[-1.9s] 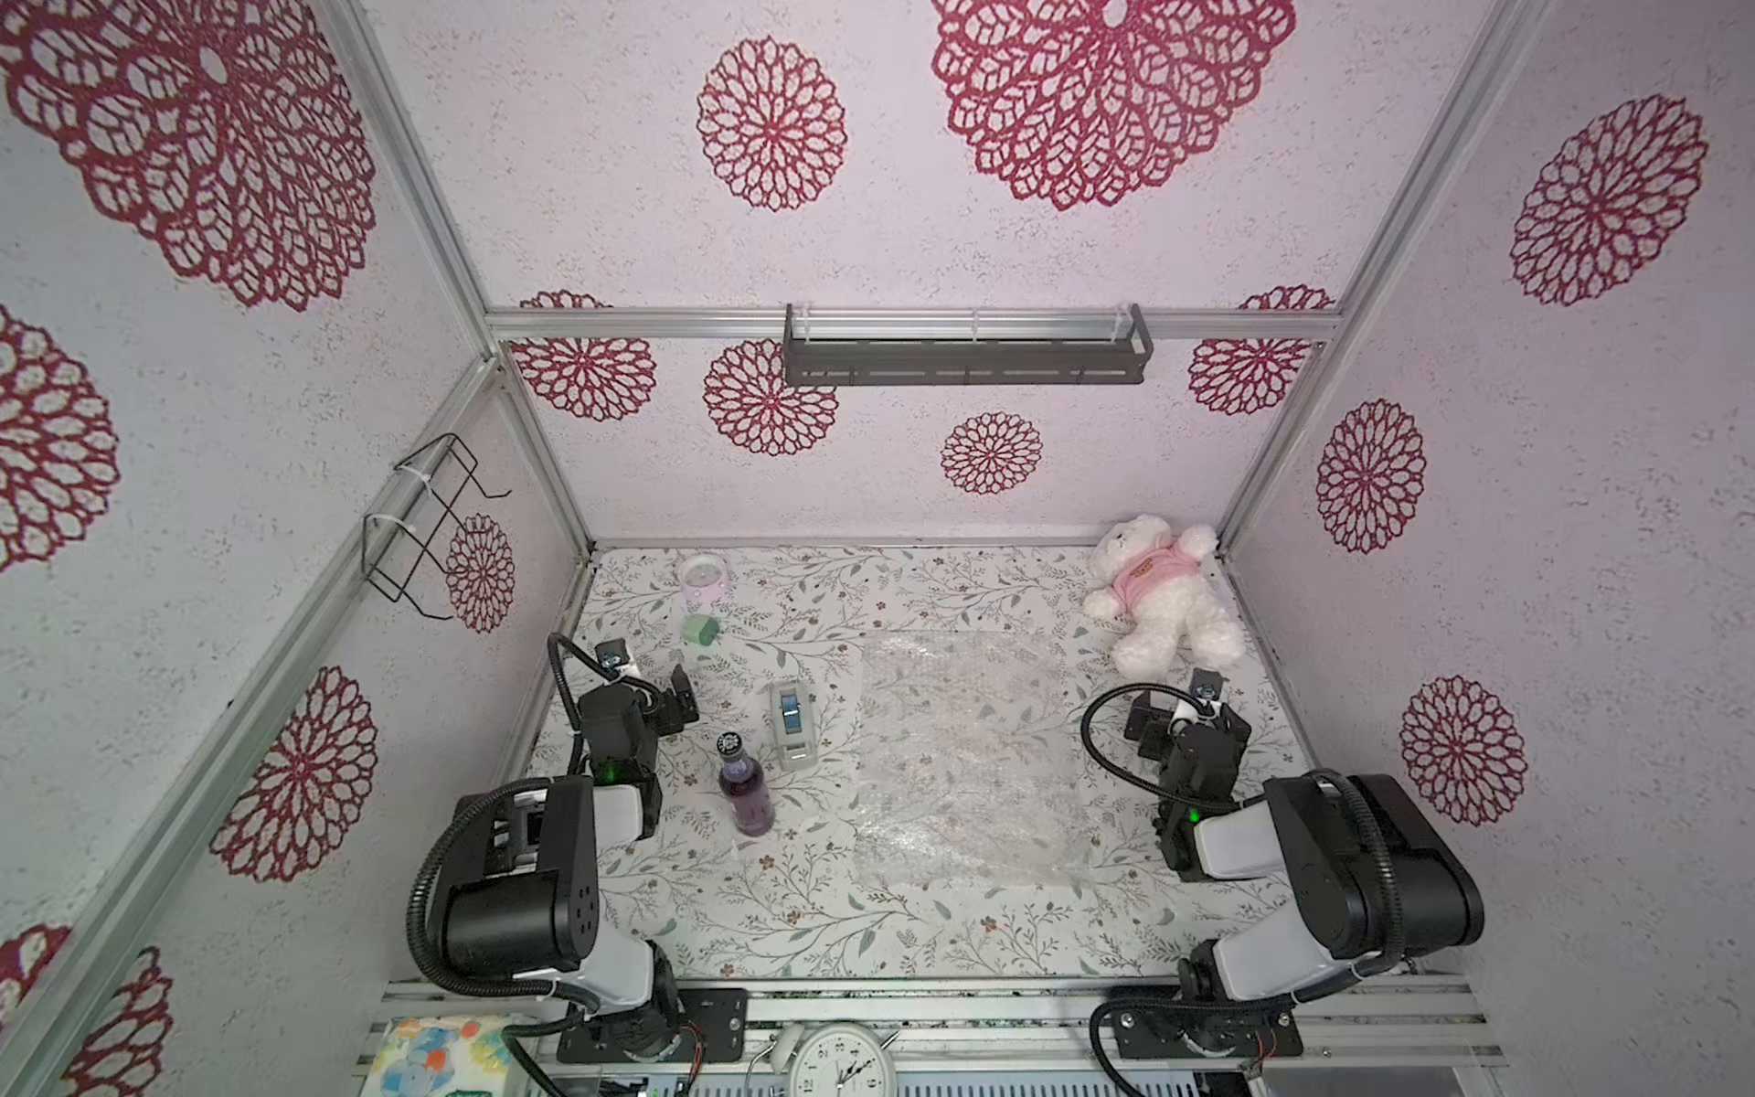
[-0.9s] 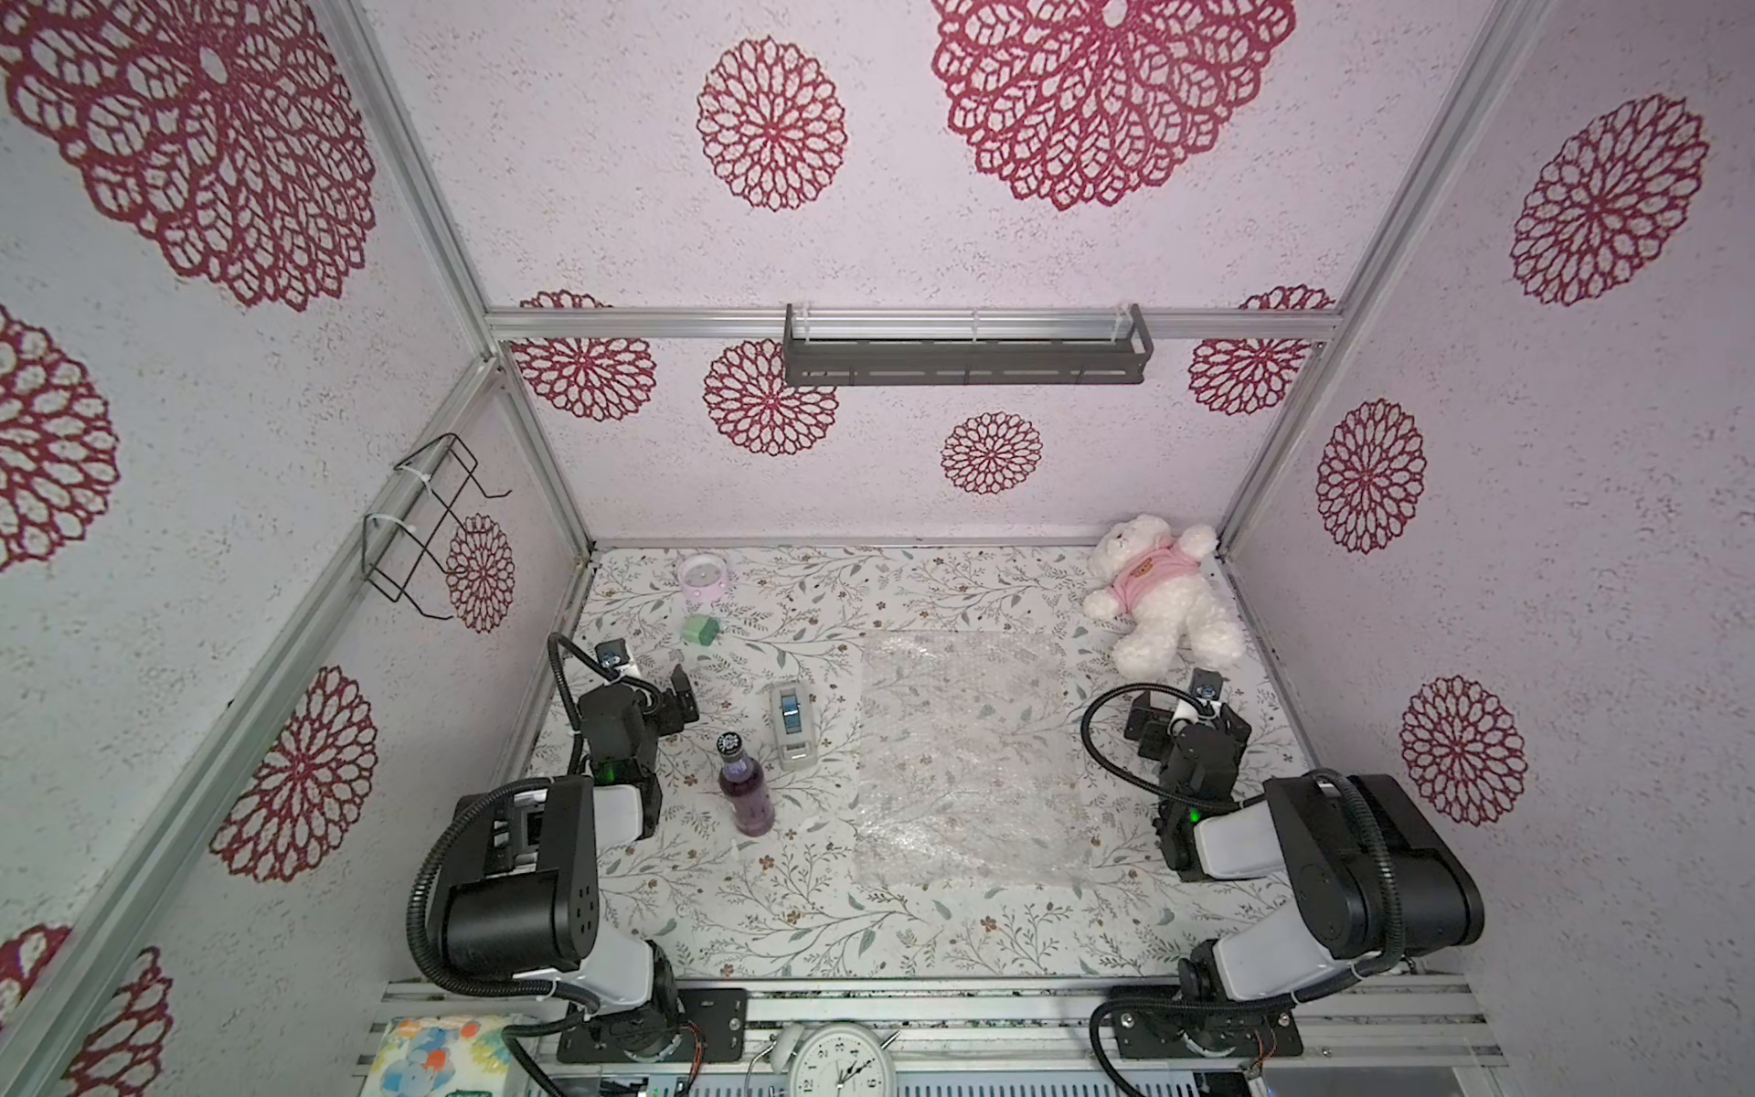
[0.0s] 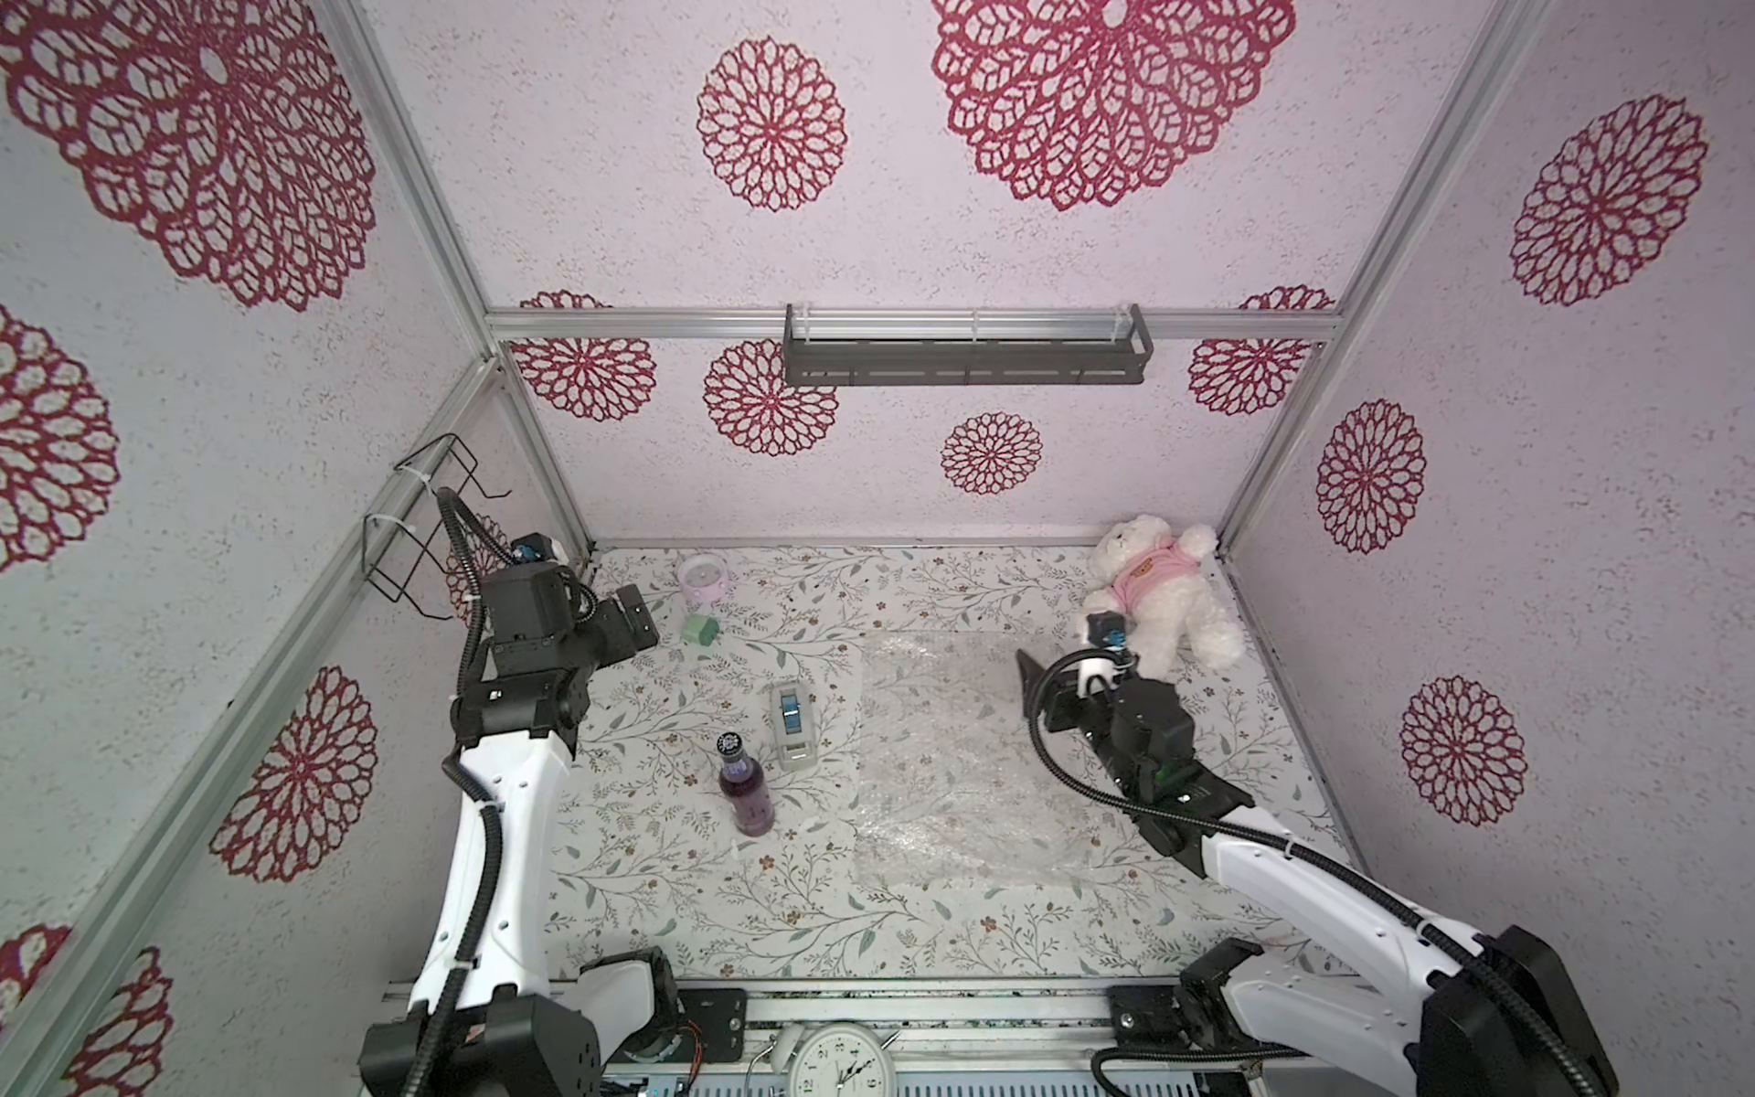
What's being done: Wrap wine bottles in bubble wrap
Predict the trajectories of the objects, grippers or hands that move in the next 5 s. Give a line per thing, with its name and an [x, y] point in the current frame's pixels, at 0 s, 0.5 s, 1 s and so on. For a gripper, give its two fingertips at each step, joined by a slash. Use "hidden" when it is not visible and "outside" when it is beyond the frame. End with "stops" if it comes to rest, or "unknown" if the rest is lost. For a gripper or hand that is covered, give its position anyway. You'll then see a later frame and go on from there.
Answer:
purple wine bottle: [743, 784] [738, 781] [734, 781] [731, 784] [739, 781] [773, 769] [919, 760] [981, 801] [982, 813] stops
robot's left gripper: [564, 630]/[640, 602] [605, 713]/[666, 670] [613, 708]/[670, 664] [661, 767]/[700, 722] [662, 773]/[701, 728] [657, 748]/[697, 704] [666, 733]/[709, 694] [688, 735]/[733, 700] [686, 735]/[732, 700] [685, 736]/[732, 701] [682, 720]/[734, 691]
robot's right gripper: [1016, 656]/[1080, 643] [797, 794]/[844, 744] [737, 802]/[779, 744] [716, 811]/[748, 757] [717, 800]/[737, 765] [763, 786]/[785, 749] [928, 772]/[935, 729] [1000, 822]/[999, 780] [996, 843]/[995, 801] [995, 852]/[990, 799] [984, 837]/[981, 778]

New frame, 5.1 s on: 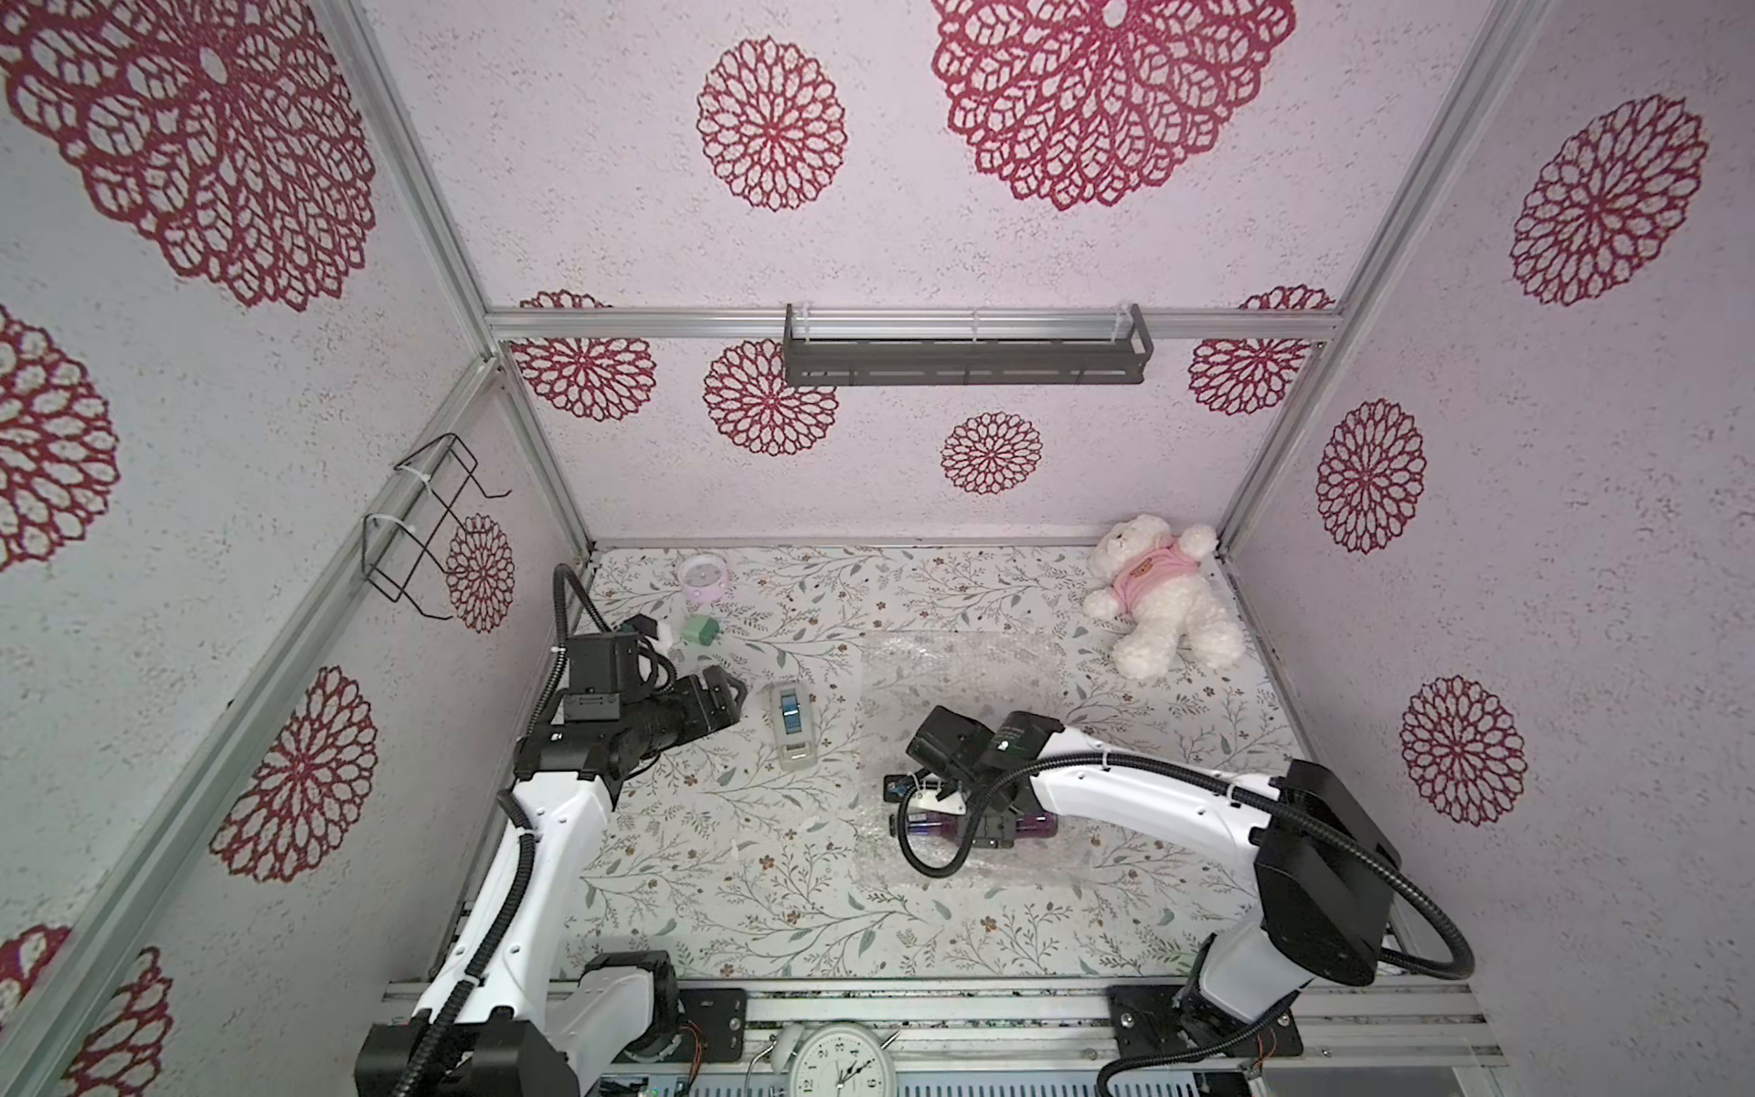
robot's left gripper: [692, 712]/[747, 690] [825, 739]/[876, 785] [974, 839]/[988, 894] [991, 856]/[997, 901] [988, 873]/[989, 876] [980, 859]/[980, 862] [979, 822]/[979, 824] [975, 790]/[976, 815] [989, 780]/[991, 804] stops
robot's right gripper: [979, 829]/[980, 769] [1006, 740]/[1049, 717] [1011, 783]/[1049, 780] [1006, 782]/[1043, 780] [993, 788]/[1028, 785] [987, 790]/[1022, 784] [982, 787]/[1005, 783] [988, 784]/[1012, 779] [1012, 738]/[1047, 738] [1060, 769]/[1100, 780] [1043, 805]/[1074, 820]

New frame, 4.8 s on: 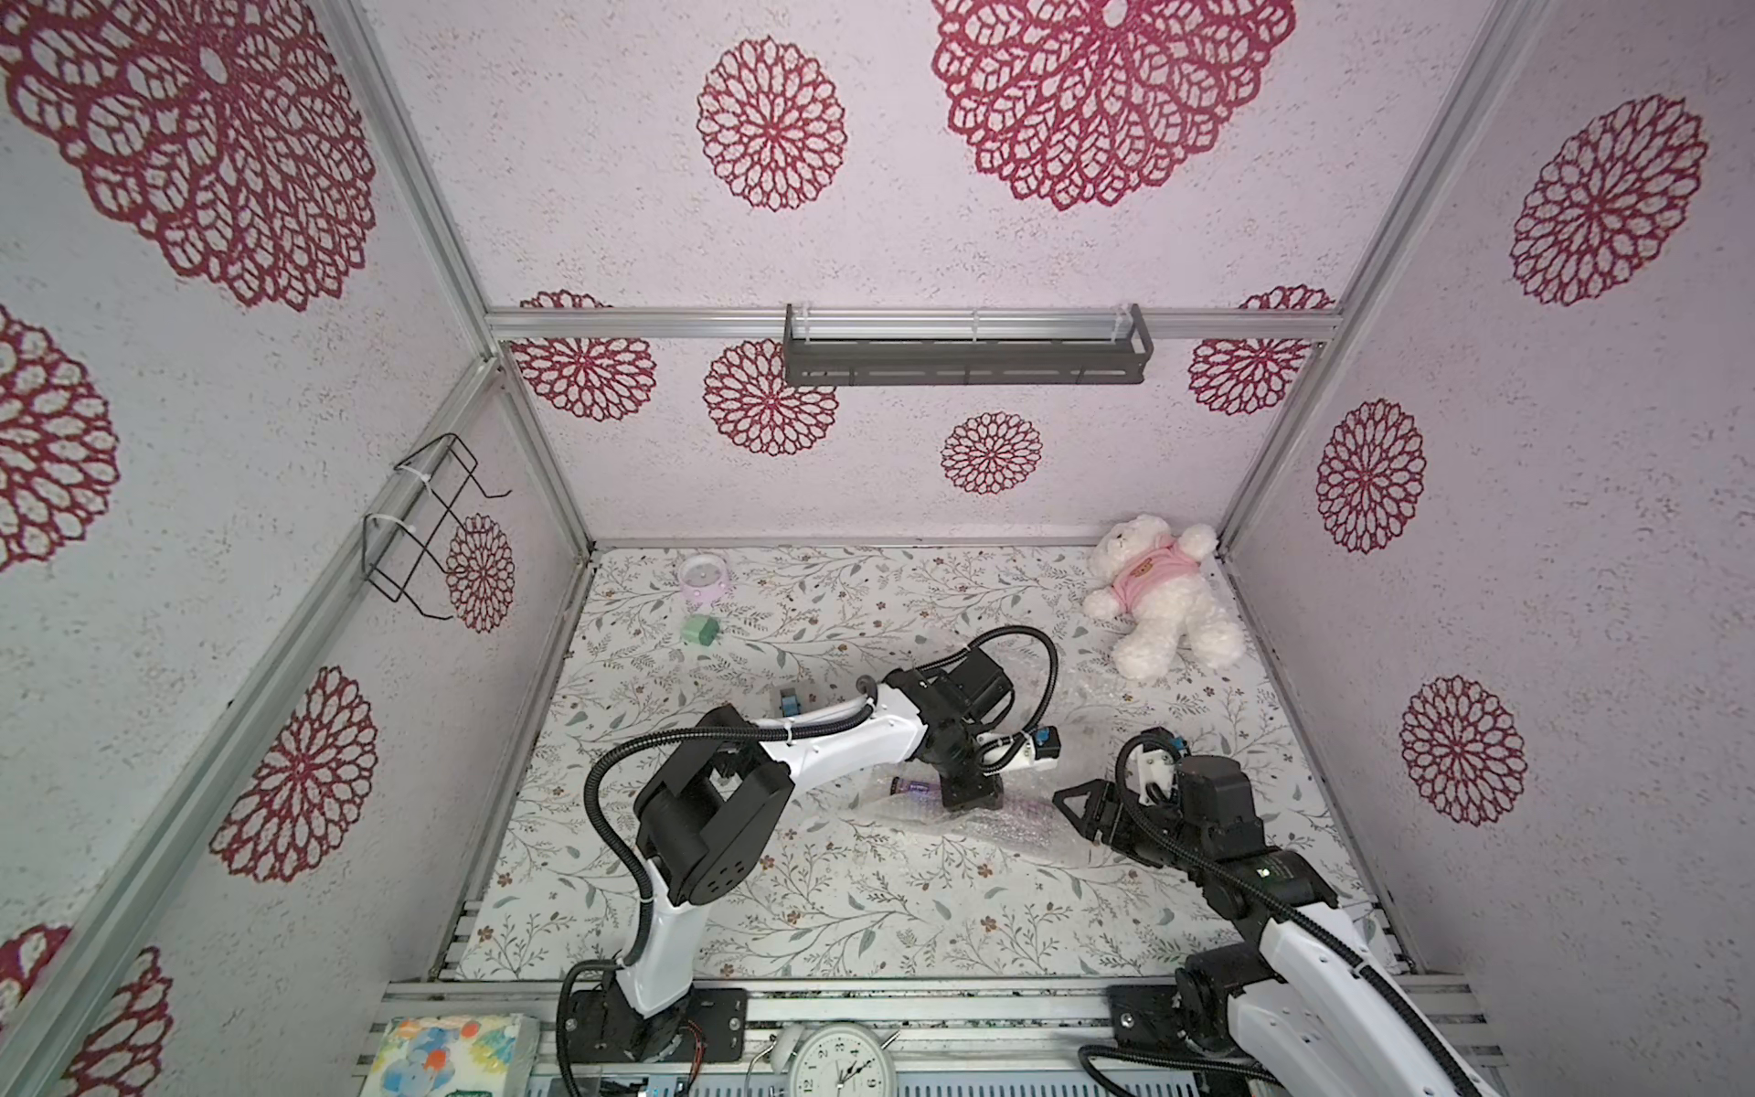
robot's left gripper: [993, 790]/[996, 807] [994, 788]/[998, 806] [977, 774]/[986, 806] [955, 791]/[963, 840] [960, 758]/[971, 802] [965, 741]/[976, 781] [967, 735]/[978, 775] [953, 730]/[971, 770] [977, 729]/[994, 759] [981, 746]/[996, 769] [972, 769]/[987, 790]
robot's right gripper: [1054, 799]/[1089, 816] [1042, 822]/[1057, 827] [1055, 809]/[1056, 810] [1056, 804]/[1057, 805] [1051, 800]/[1084, 815] [1047, 795]/[1085, 809] [1071, 790]/[1072, 791] [1084, 782]/[1089, 785] [1069, 782]/[1094, 794] [1078, 764]/[1111, 778] [1024, 774]/[1060, 787]

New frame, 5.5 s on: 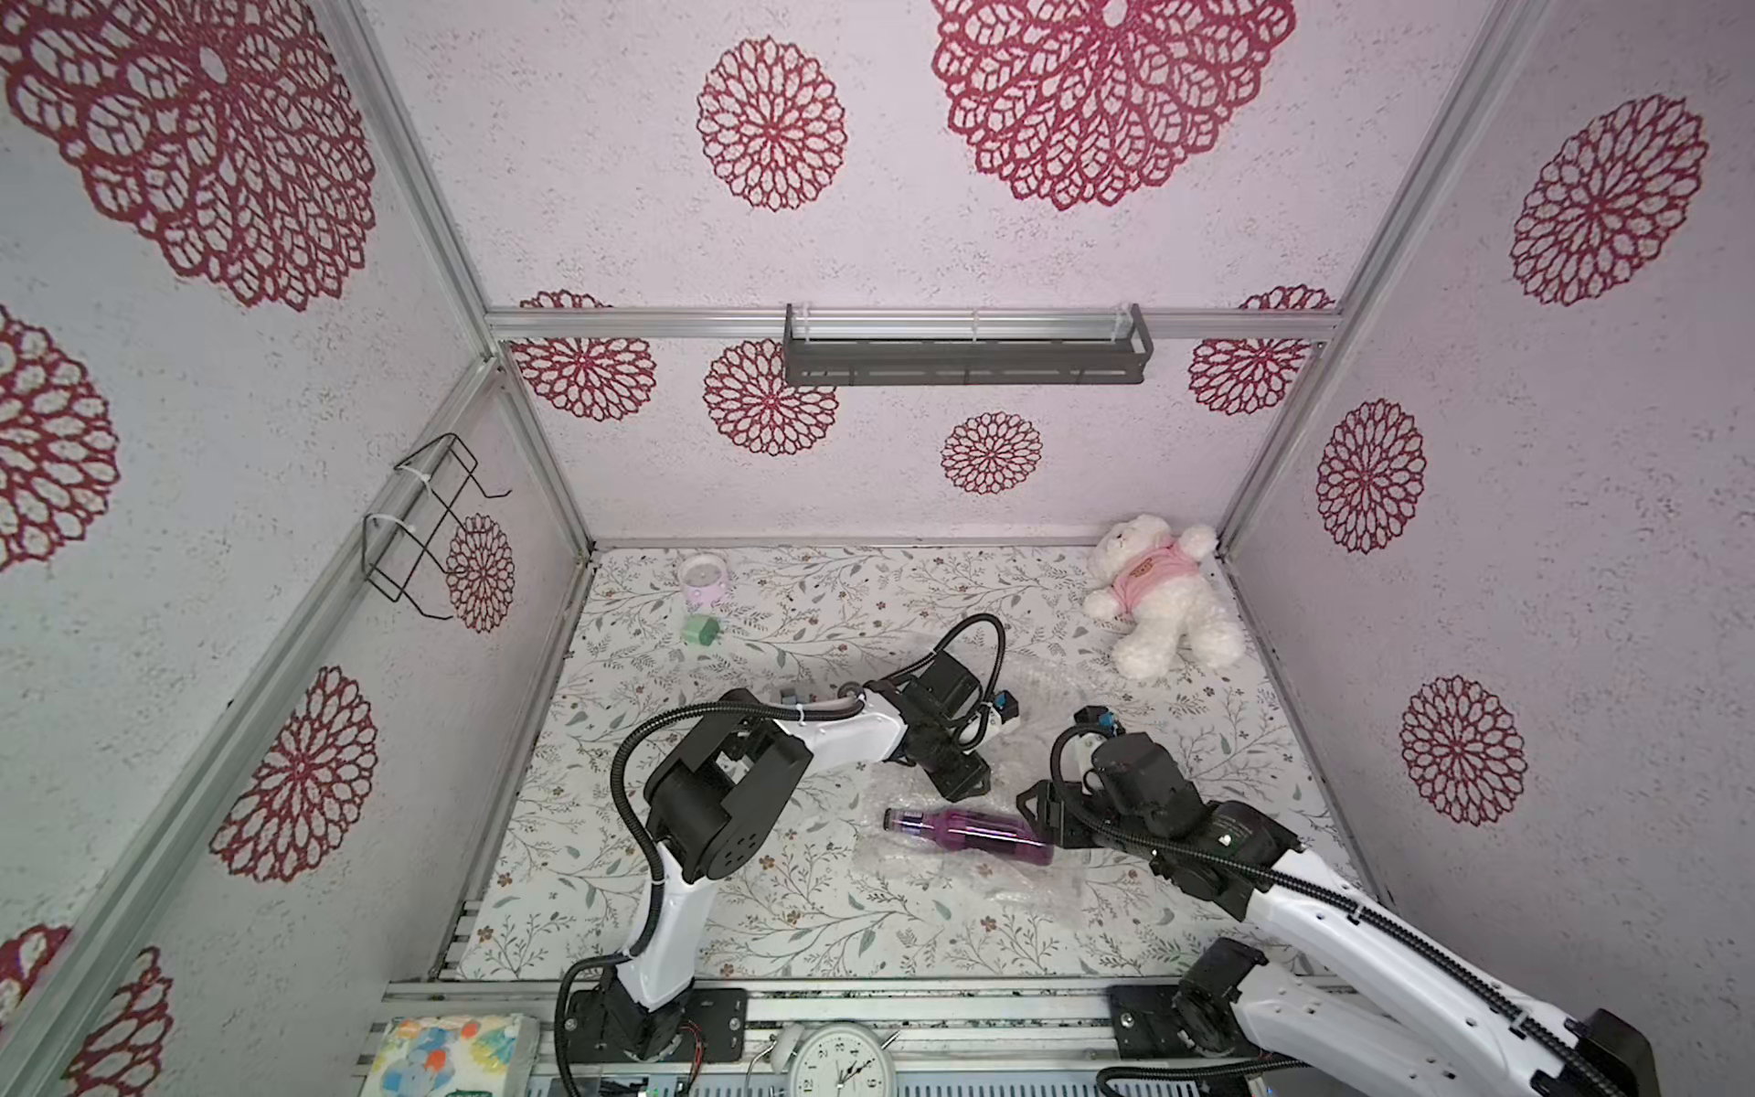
robot's left gripper: [970, 770]/[986, 791] [958, 753]/[977, 780] [932, 706]/[957, 724] [882, 696]/[911, 707] [866, 700]/[897, 714] [926, 726]/[950, 760] [977, 797]/[991, 851] [992, 828]/[1002, 880] [977, 765]/[996, 818] [969, 782]/[981, 831] [975, 793]/[982, 833]
robot's right gripper: [1017, 804]/[1062, 805] [1016, 885]/[1069, 884] [1067, 879]/[1110, 898] [1061, 832]/[1089, 844] [1068, 844]/[1105, 857] [1052, 860]/[1063, 866] [1057, 848]/[1059, 850] [1052, 842]/[1054, 843] [1055, 838]/[1056, 840] [1060, 849]/[1062, 851] [1064, 866]/[1066, 867]

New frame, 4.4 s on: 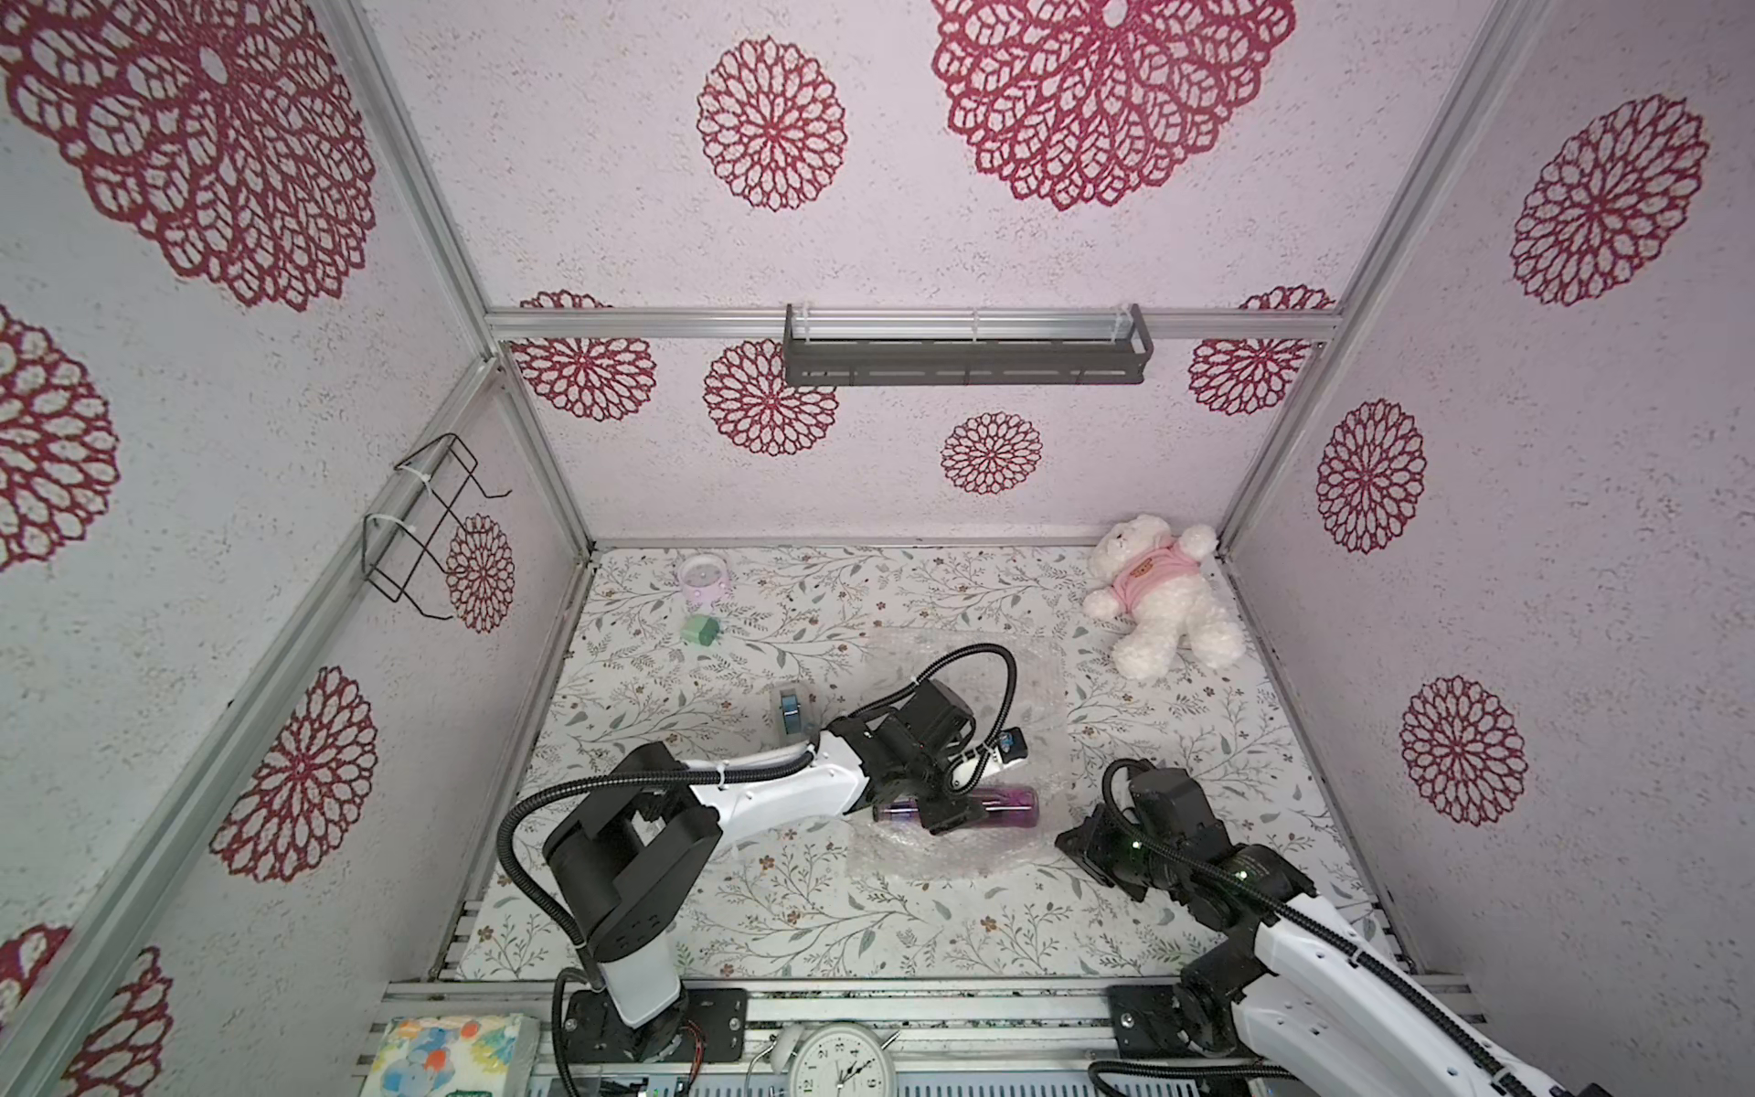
robot's left gripper: [970, 769]/[985, 818] [974, 792]/[982, 833] [978, 794]/[983, 830] [980, 793]/[981, 830] [995, 785]/[997, 821] [993, 772]/[997, 828] [990, 814]/[993, 879] [999, 812]/[1001, 823] [999, 798]/[1002, 823] [973, 829]/[977, 872] [981, 841]/[985, 896]
robot's right gripper: [1058, 842]/[1060, 844] [1064, 866]/[1066, 867] [1065, 867]/[1067, 869] [1067, 870]/[1068, 872] [1066, 863]/[1067, 865] [1067, 846]/[1069, 848] [1070, 836]/[1071, 838] [1068, 825]/[1086, 845] [1060, 792]/[1092, 811] [1068, 861]/[1096, 886] [1069, 848]/[1070, 849]

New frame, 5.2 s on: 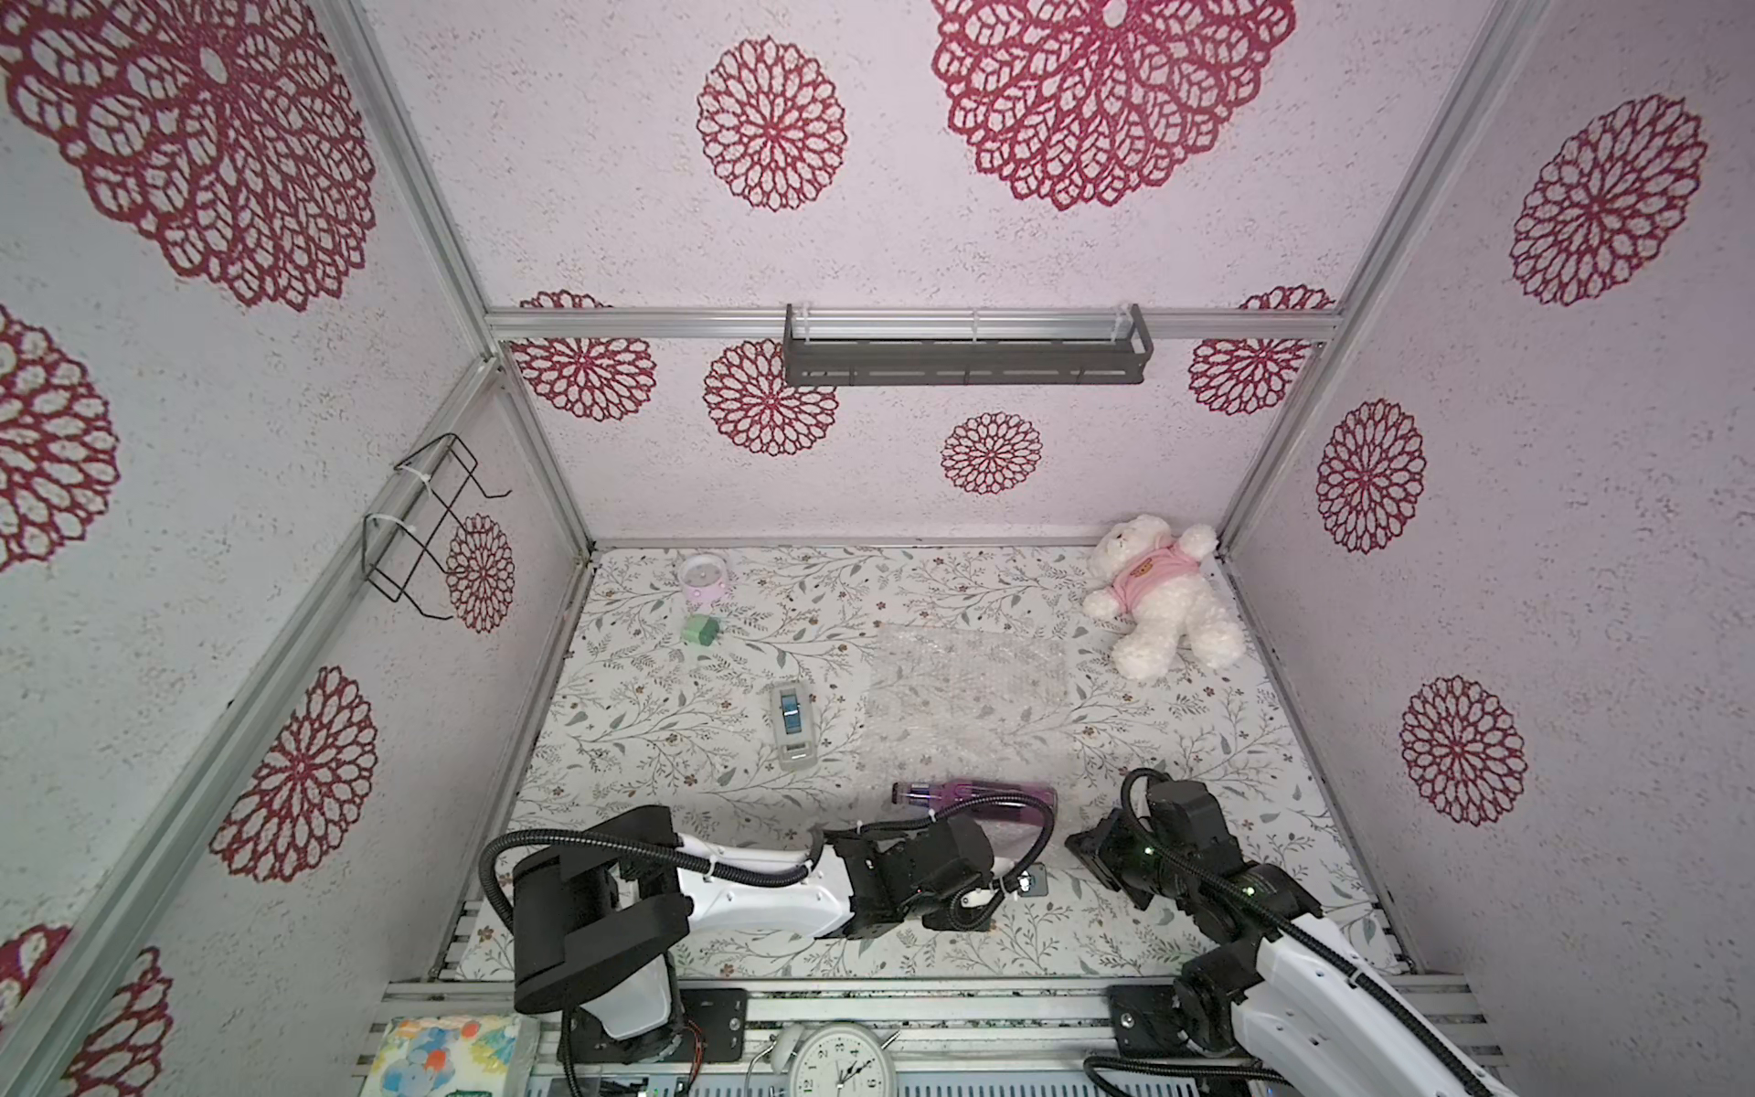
robot's left gripper: [984, 840]/[989, 897] [985, 847]/[987, 865] [983, 849]/[983, 851] [989, 812]/[989, 814] [989, 783]/[989, 786] [992, 764]/[992, 772] [992, 762]/[993, 772] [994, 751]/[995, 764] [989, 728]/[994, 767] [978, 729]/[983, 778] [991, 759]/[988, 807]
robot's right gripper: [1068, 844]/[1069, 845] [1068, 841]/[1069, 843] [1074, 796]/[1097, 818] [1025, 747]/[1046, 755] [1007, 758]/[1009, 759] [1035, 714]/[1069, 724] [1056, 761]/[1092, 781] [1040, 750]/[1067, 764] [1048, 762]/[1049, 763] stops

